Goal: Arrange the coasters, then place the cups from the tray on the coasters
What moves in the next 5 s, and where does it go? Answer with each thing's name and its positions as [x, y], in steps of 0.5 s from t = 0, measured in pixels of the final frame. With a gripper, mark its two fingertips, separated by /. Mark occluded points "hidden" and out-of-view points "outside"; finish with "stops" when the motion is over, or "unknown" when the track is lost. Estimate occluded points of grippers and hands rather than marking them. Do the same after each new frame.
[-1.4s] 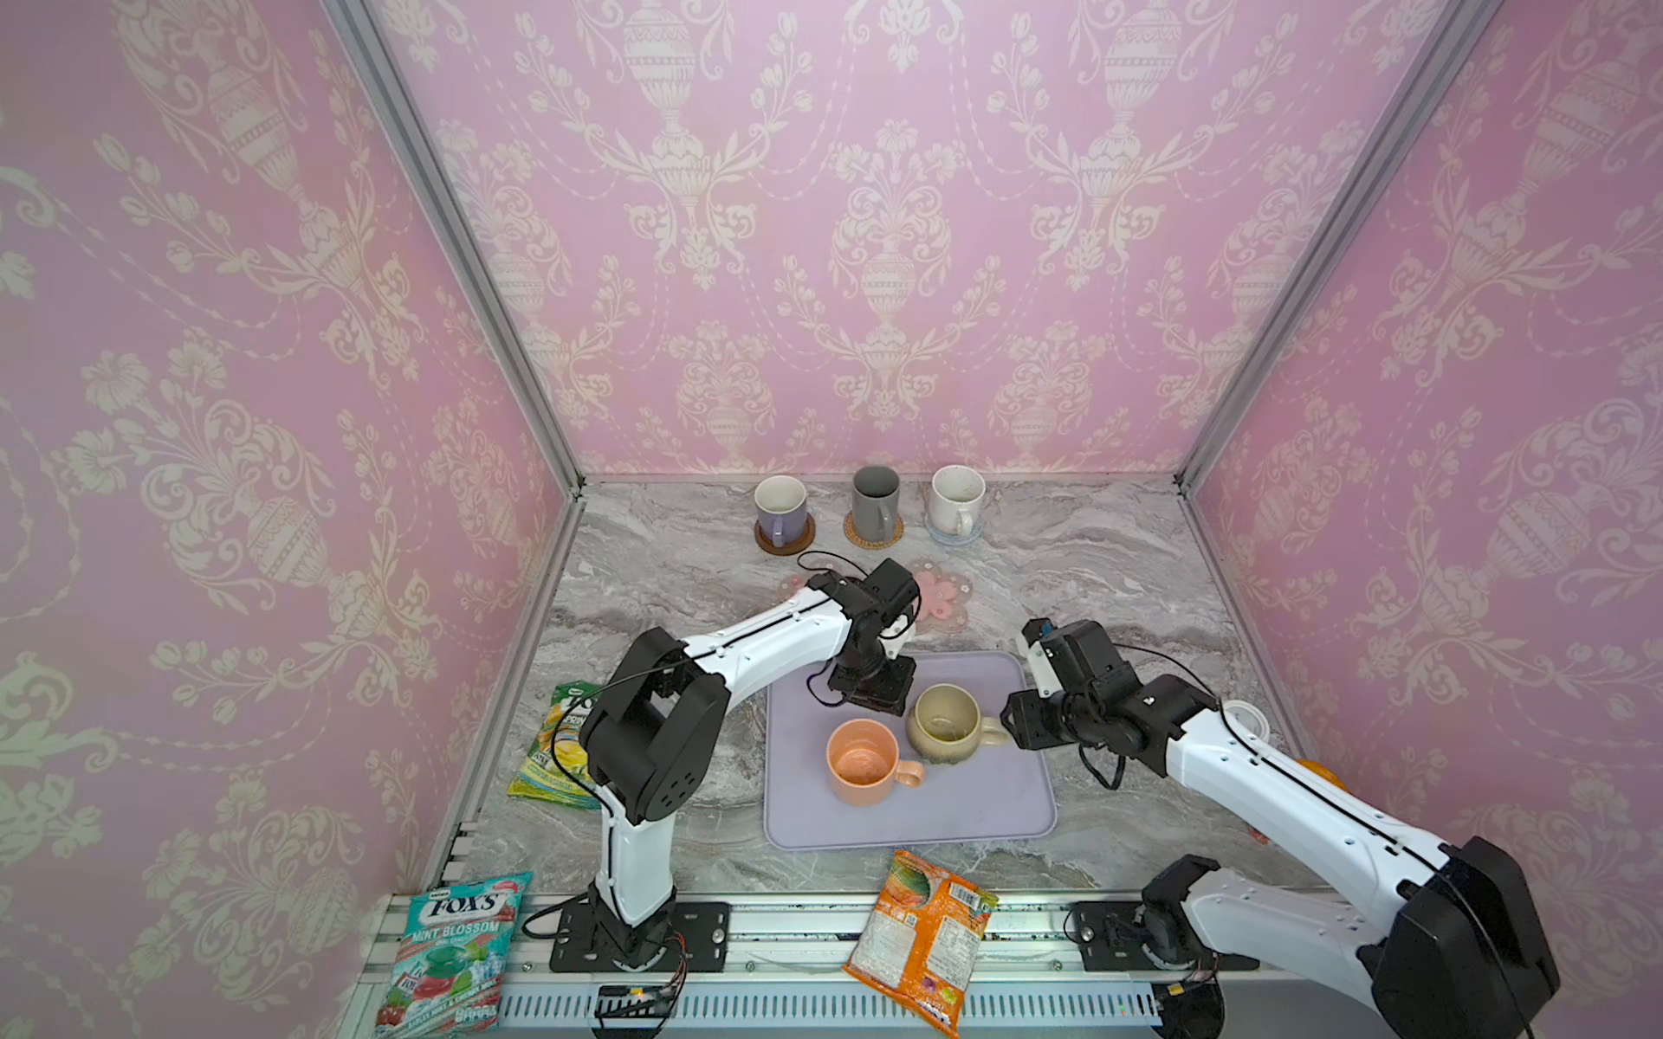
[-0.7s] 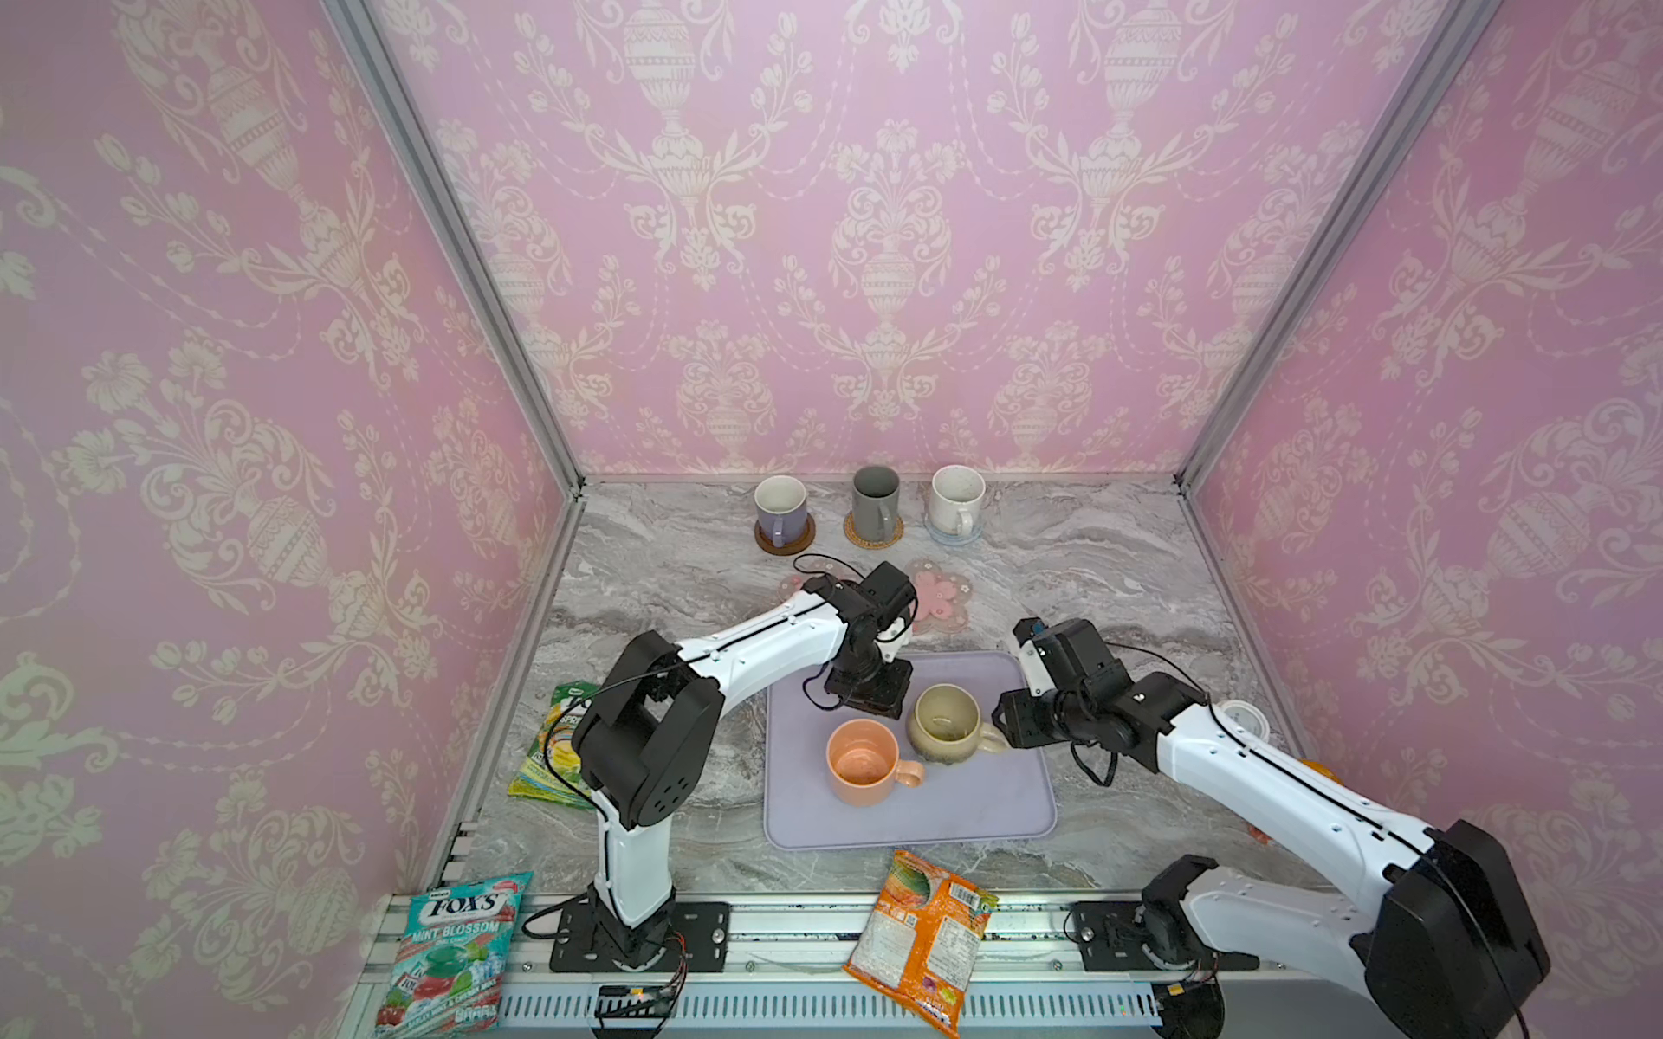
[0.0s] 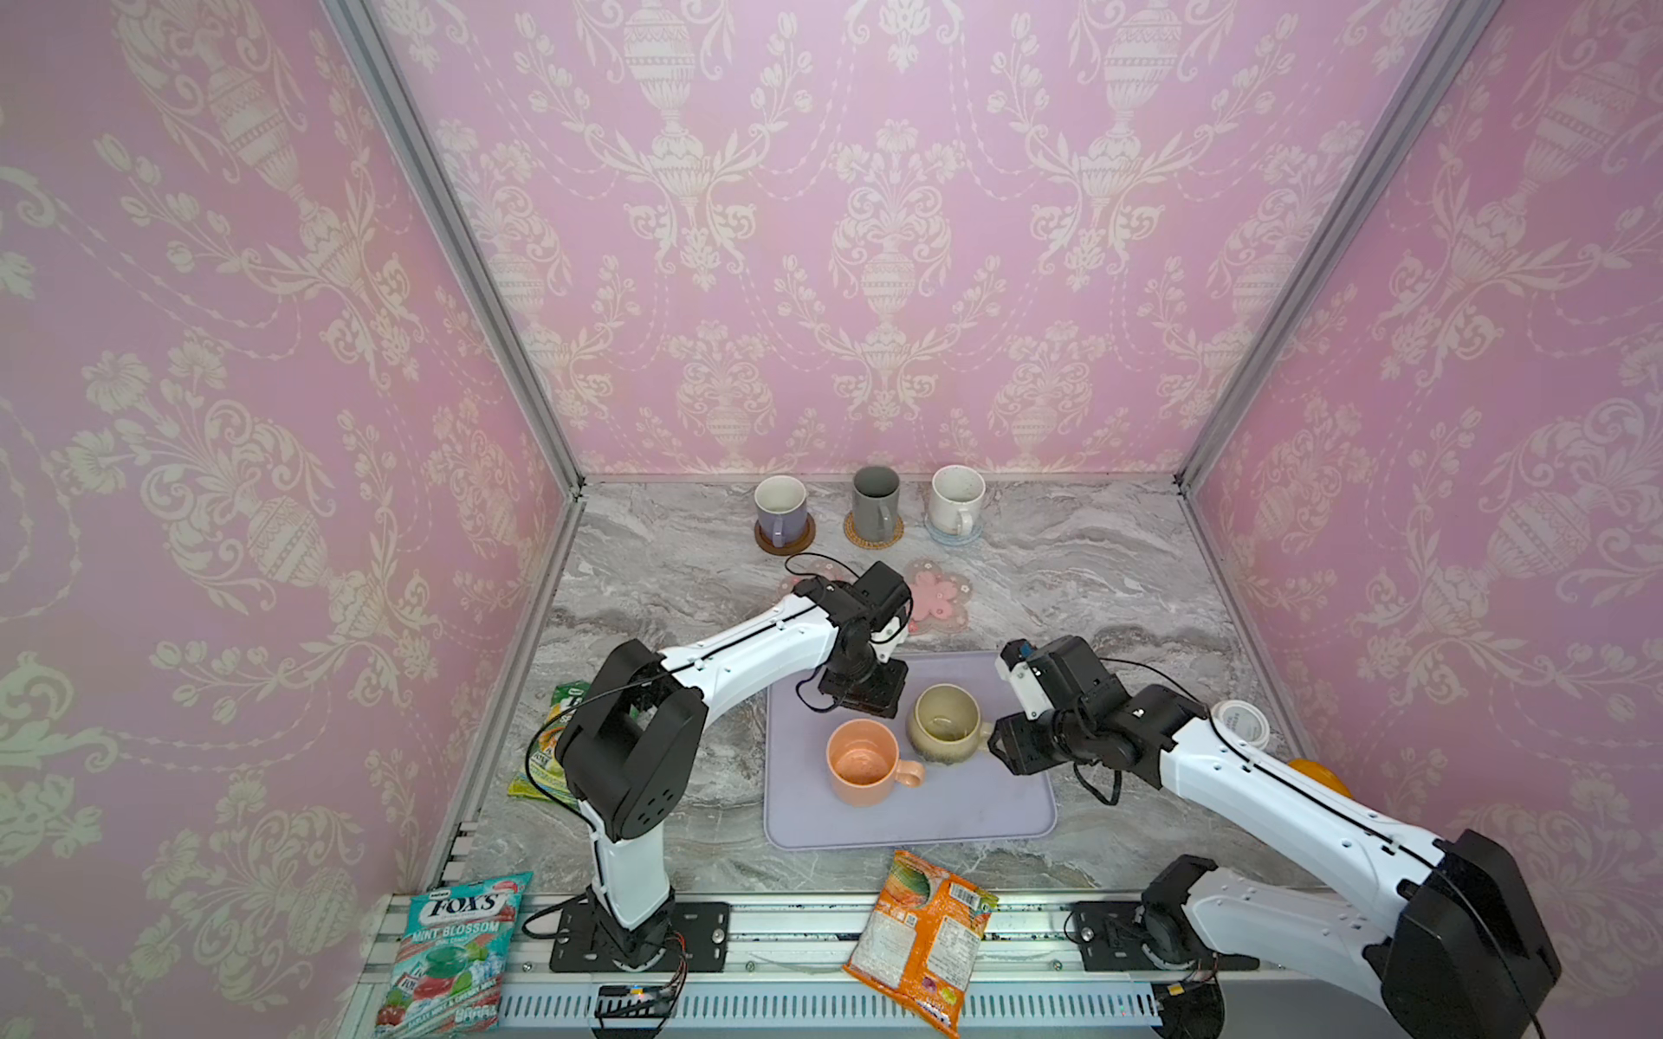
beige mug: [951, 722] [949, 720] [947, 718] [947, 715] [952, 699] [946, 662] [941, 633] [936, 603] [932, 579] stops
robot's left gripper: [874, 710]/[894, 716] [873, 710]/[893, 715] [872, 711]/[891, 716] [868, 714]/[887, 719] [851, 694]/[871, 698] [815, 667]/[835, 667] [792, 657]/[812, 656] [783, 640]/[802, 638] stops
robot's right gripper: [990, 747]/[1020, 737] [972, 750]/[996, 735] [968, 760]/[983, 748] [967, 758]/[975, 752] [977, 744]/[986, 739] [968, 699]/[978, 694] [949, 628]/[959, 625] [934, 608]/[943, 606] stops

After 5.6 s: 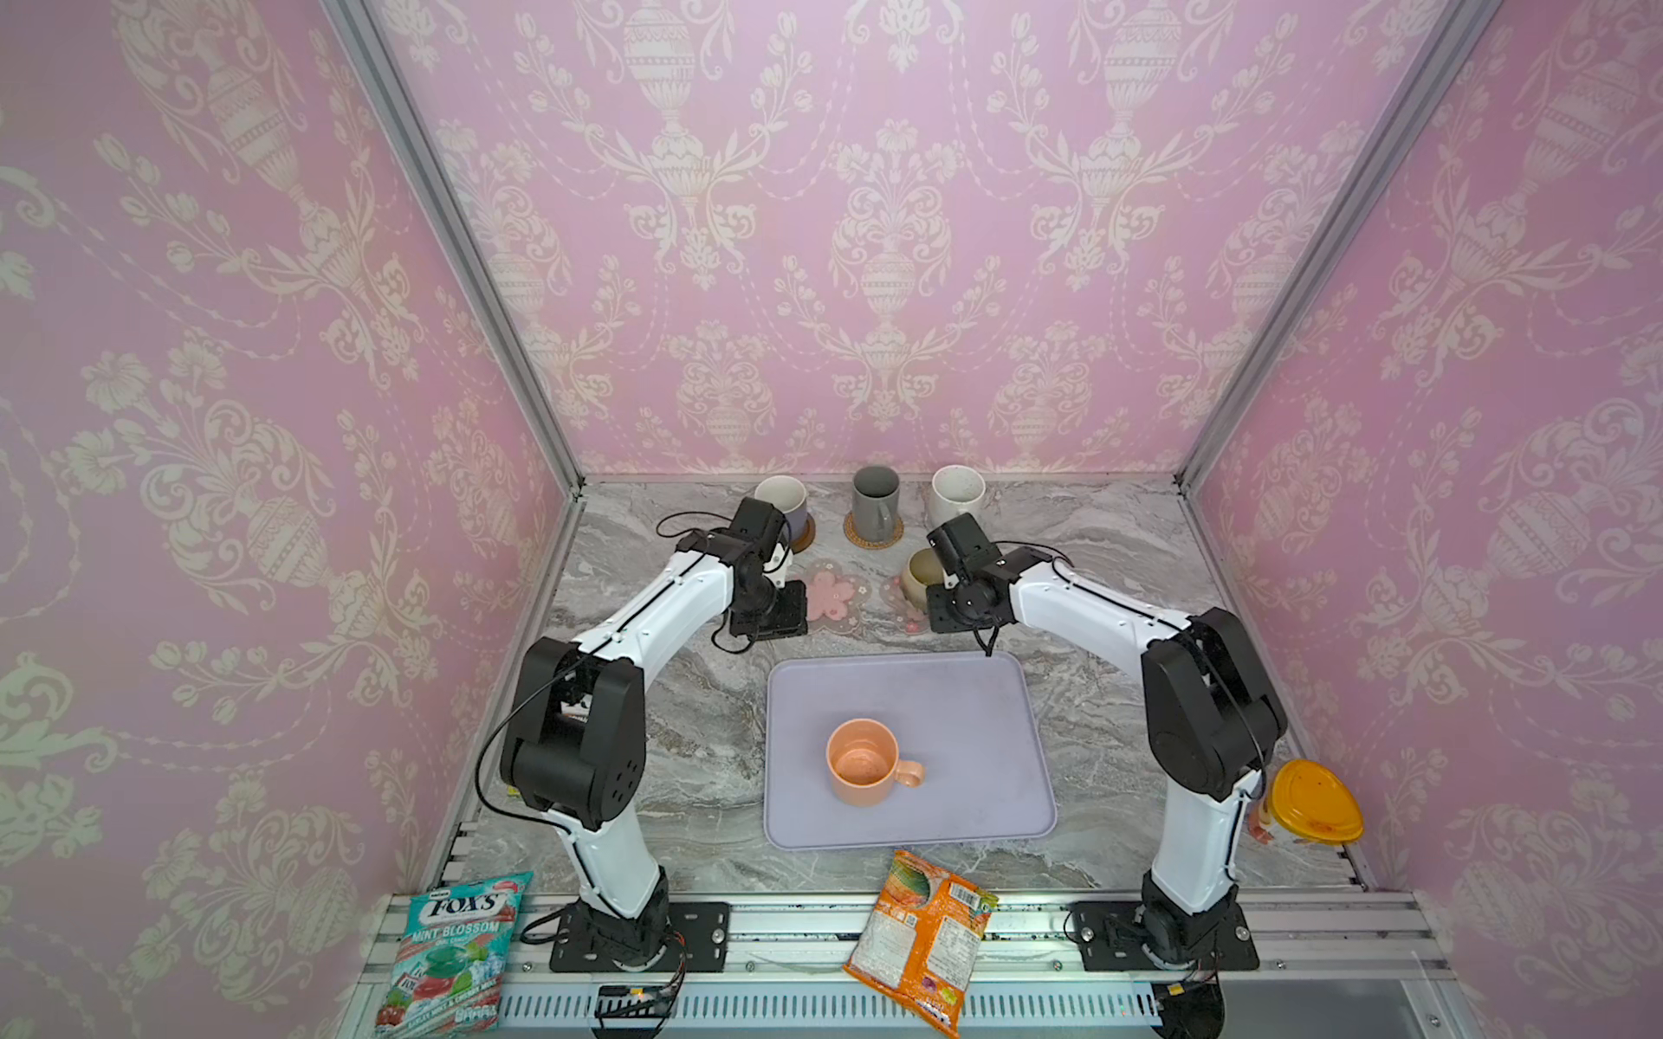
orange mug: [868, 758] [868, 758] [868, 758] [868, 758] [870, 757] [873, 756] [892, 732] [915, 701] stops
robot's left gripper: [786, 634]/[806, 631] [777, 656]/[798, 654] [775, 702]/[798, 703] [763, 751]/[787, 752] [786, 791]/[810, 789] [812, 809]/[835, 805] [843, 790]/[864, 783] [877, 739]/[897, 733] [855, 754]/[877, 754] [814, 762]/[838, 767] [779, 764]/[804, 770]
robot's right gripper: [939, 614]/[960, 612] [966, 619]/[989, 618] [999, 655]/[1025, 653] [987, 695]/[1015, 692] [959, 714]/[986, 709] [940, 726]/[966, 721] [933, 733]/[959, 728] [942, 744]/[968, 739] [931, 755]/[957, 750] [914, 766]/[940, 759] [885, 776]/[910, 767]

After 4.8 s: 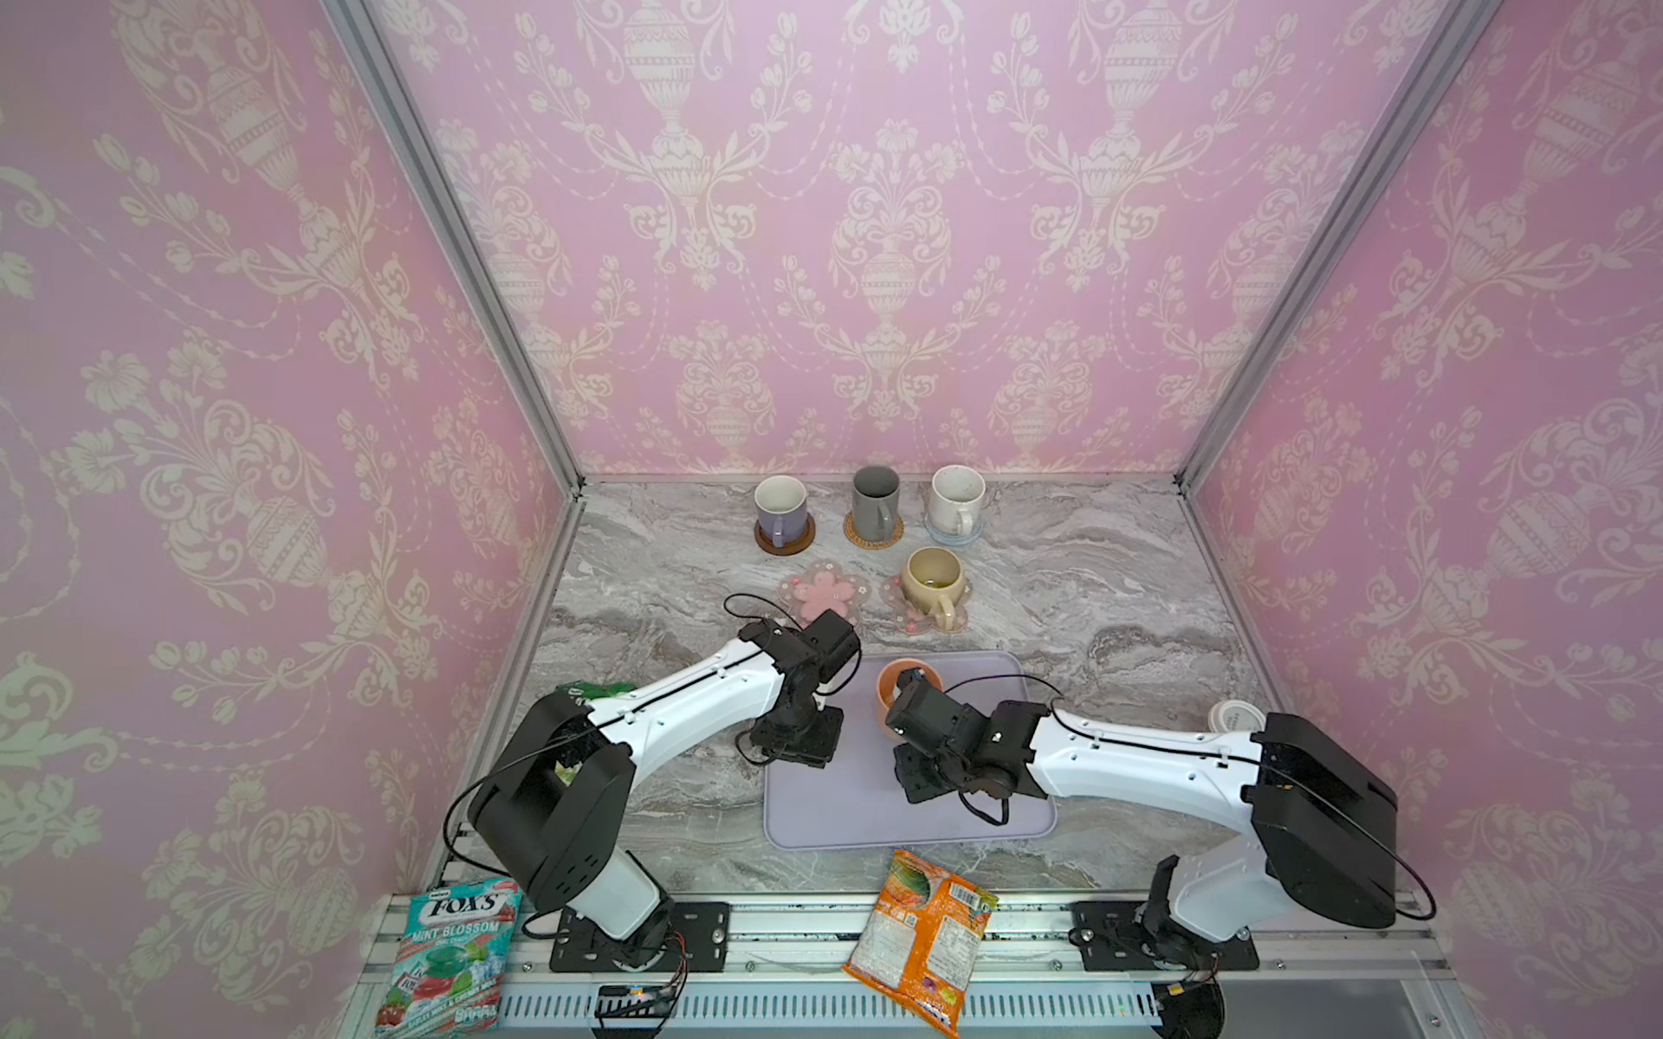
robot's left gripper: [795, 759]/[820, 764] [772, 760]/[797, 765] [767, 758]/[793, 762] [770, 750]/[796, 754] [815, 724]/[840, 729] [852, 727]/[877, 734] [871, 737]/[896, 744] [872, 736]/[893, 741] [867, 732]/[878, 736] [826, 725]/[837, 730] [787, 702]/[798, 706]
robot's right gripper: [897, 773]/[923, 764] [871, 777]/[896, 766] [841, 774]/[865, 761] [871, 756]/[897, 742] [1000, 716]/[1037, 707] [1045, 712]/[1088, 708] [1029, 709]/[1070, 704] [1021, 704]/[1061, 700] stops

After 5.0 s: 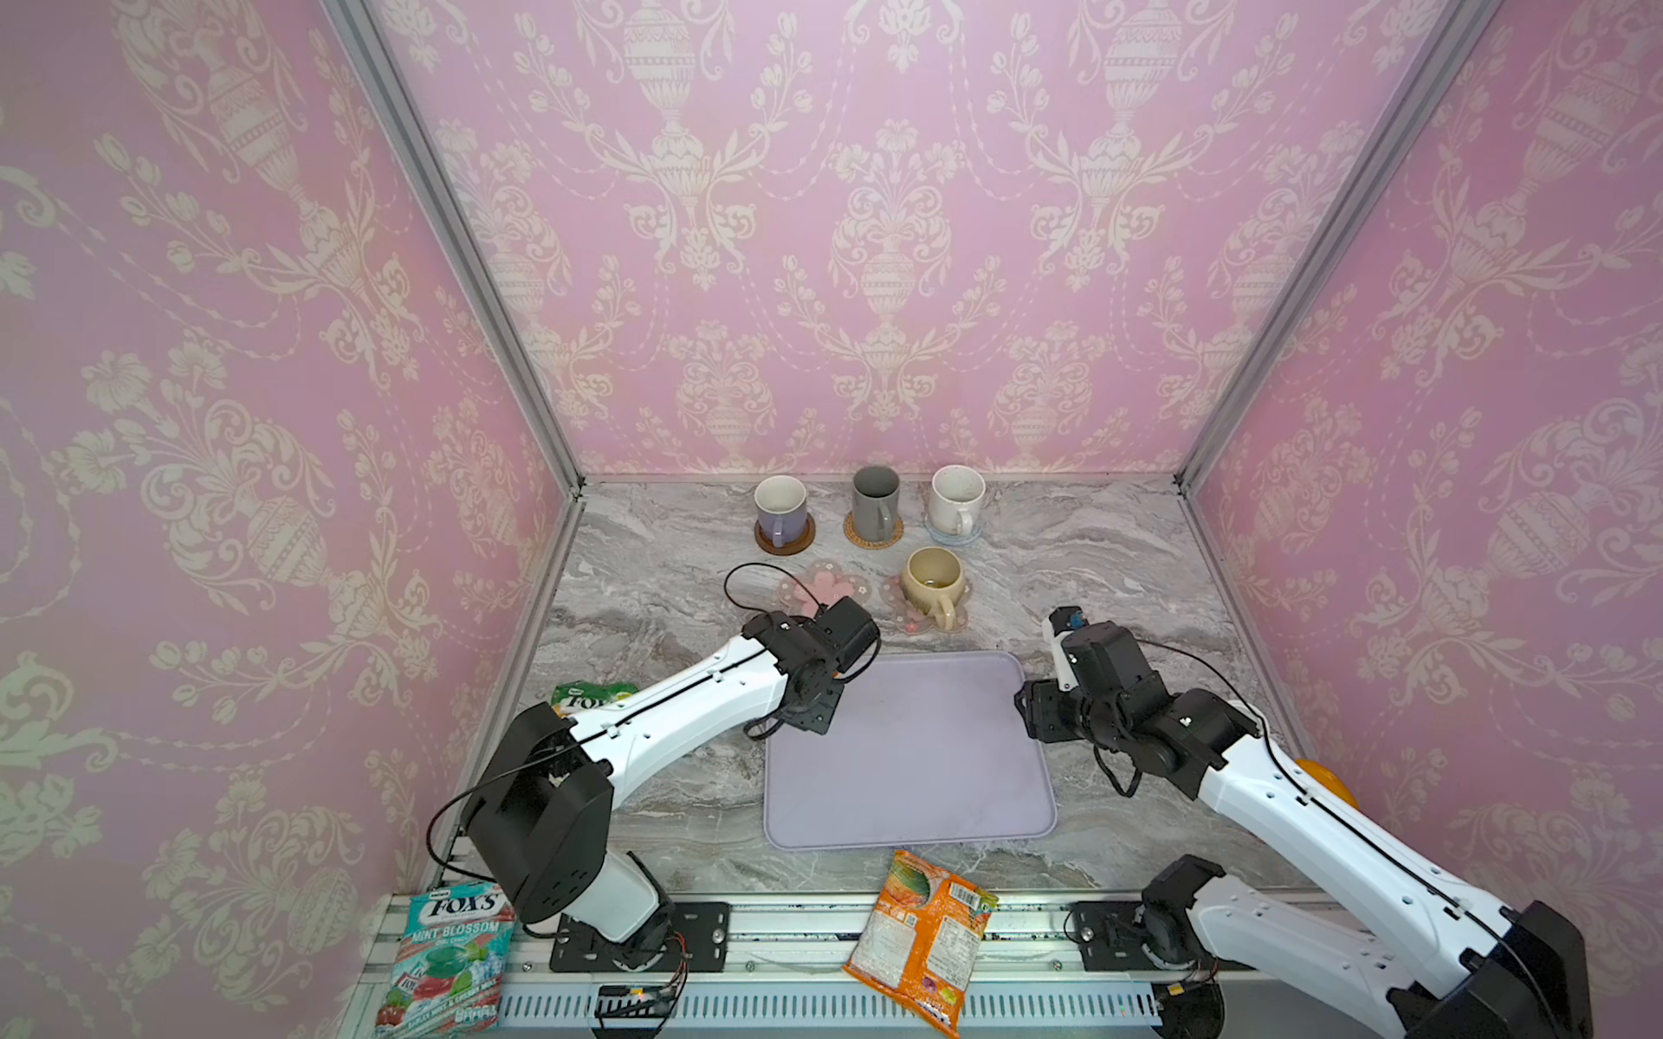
robot's left gripper: [787, 702]/[798, 706] [792, 645]/[803, 649] [805, 618]/[815, 621] [807, 604]/[817, 606] [808, 603]/[818, 604] [813, 606]/[823, 606] [816, 607]/[827, 607] [808, 610]/[828, 609] [782, 617]/[805, 617] [726, 637]/[751, 637] [674, 623]/[707, 621]
robot's right gripper: [1017, 699]/[1056, 695] [1025, 695]/[1065, 691] [1035, 691]/[1076, 689] [1029, 691]/[1068, 690] [1025, 687]/[1063, 686] [1025, 686]/[1063, 685] [1024, 686]/[1062, 686] [1027, 684]/[1065, 684] [1030, 672]/[1069, 671] [1042, 660]/[1082, 660] [1093, 628]/[1136, 635]

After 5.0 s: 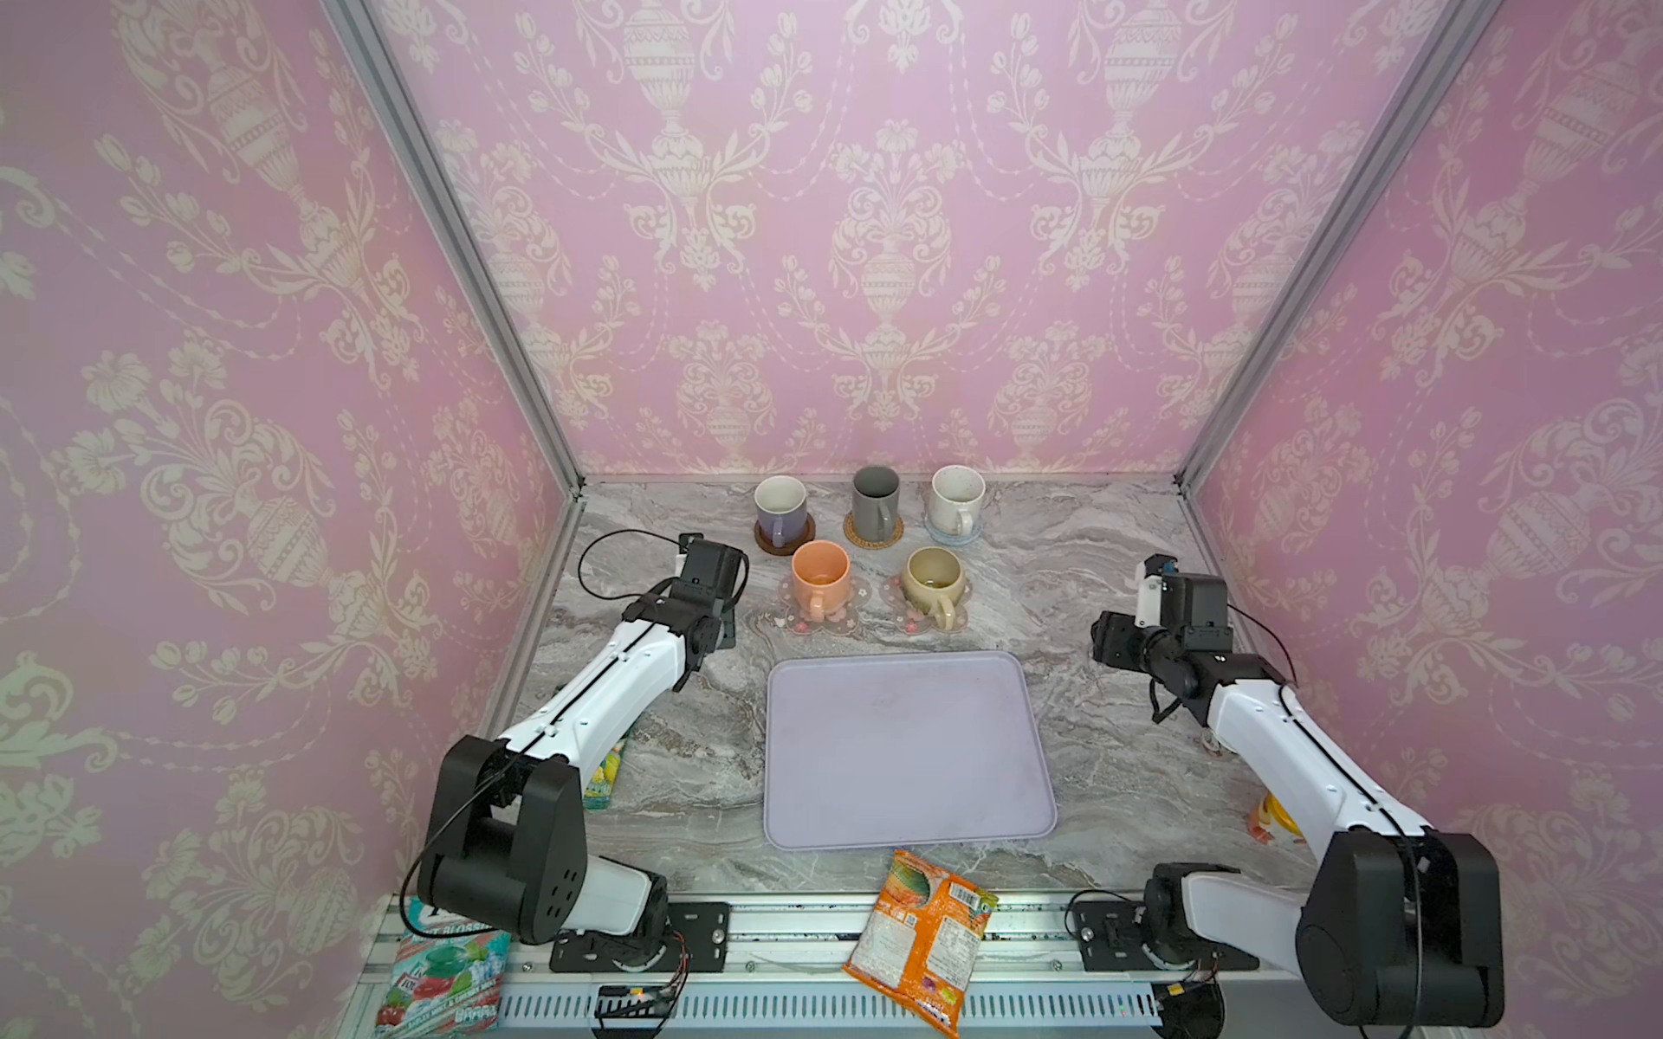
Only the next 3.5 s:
robot's left gripper: [674, 623]/[707, 621] [631, 621]/[675, 615] [615, 640]/[662, 630] [611, 633]/[673, 619] stops
robot's right gripper: [1093, 628]/[1136, 635] [1082, 615]/[1129, 627] [1072, 605]/[1127, 614] stops

